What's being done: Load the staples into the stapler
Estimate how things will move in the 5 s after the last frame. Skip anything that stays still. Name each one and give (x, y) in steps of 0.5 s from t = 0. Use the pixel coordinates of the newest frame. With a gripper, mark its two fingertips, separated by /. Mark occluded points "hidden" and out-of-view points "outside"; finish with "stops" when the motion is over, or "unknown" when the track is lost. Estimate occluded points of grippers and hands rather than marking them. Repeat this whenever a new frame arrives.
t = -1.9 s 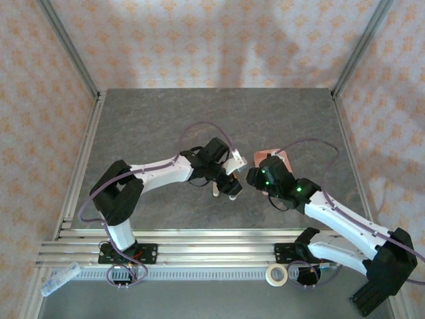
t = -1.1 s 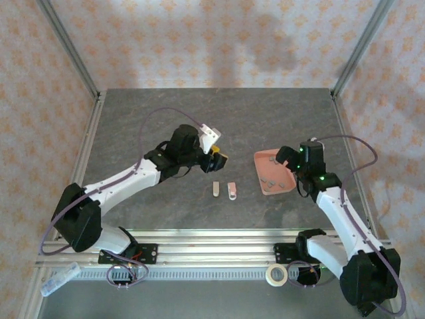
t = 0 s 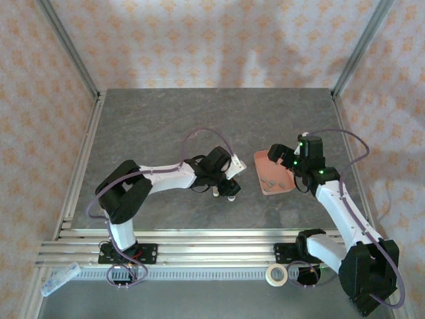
robot's left gripper: (235, 183)/(239, 189) (235, 176)/(240, 182) (236, 188)/(239, 193) (238, 179)/(242, 187) (235, 188)/(238, 193) (233, 184)/(239, 194) (226, 180)/(235, 198) (228, 184)/(233, 196) (232, 180)/(234, 184) (231, 176)/(233, 179) (232, 175)/(234, 177)
robot's right gripper: (273, 151)/(294, 160) (274, 150)/(294, 159) (274, 152)/(294, 161) (273, 152)/(293, 161) (273, 152)/(293, 160) (273, 152)/(292, 161) (271, 154)/(290, 162) (270, 154)/(289, 162) (264, 161)/(282, 170) (255, 173)/(270, 180) (245, 185)/(254, 191)

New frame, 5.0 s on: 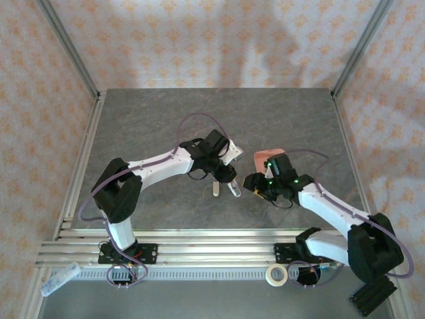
robot's left gripper: (232, 175)/(234, 177) (228, 176)/(232, 179) (227, 177)/(235, 182) (229, 173)/(236, 178) (229, 173)/(237, 179) (222, 168)/(231, 173) (228, 177)/(236, 182) (235, 186)/(241, 192) (214, 167)/(222, 170) (212, 166)/(220, 169) (202, 158)/(215, 162)
robot's right gripper: (245, 185)/(255, 191) (238, 187)/(246, 191) (238, 188)/(246, 192) (241, 187)/(248, 191) (243, 183)/(250, 188) (242, 185)/(249, 189) (240, 193)/(247, 195) (251, 189)/(258, 192) (241, 182)/(246, 183) (234, 193)/(235, 193) (234, 176)/(244, 178)

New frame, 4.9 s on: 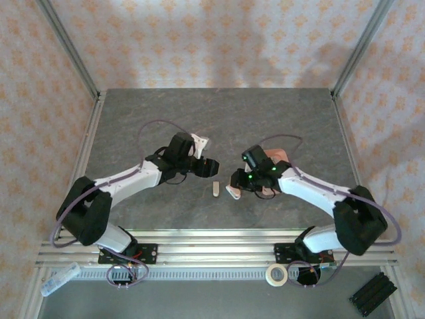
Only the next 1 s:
robot's left gripper: (208, 163)/(218, 167) (146, 137)/(171, 137) (127, 160)/(150, 159)
robot's right gripper: (233, 183)/(239, 185) (271, 150)/(295, 155) (287, 151)/(309, 157)

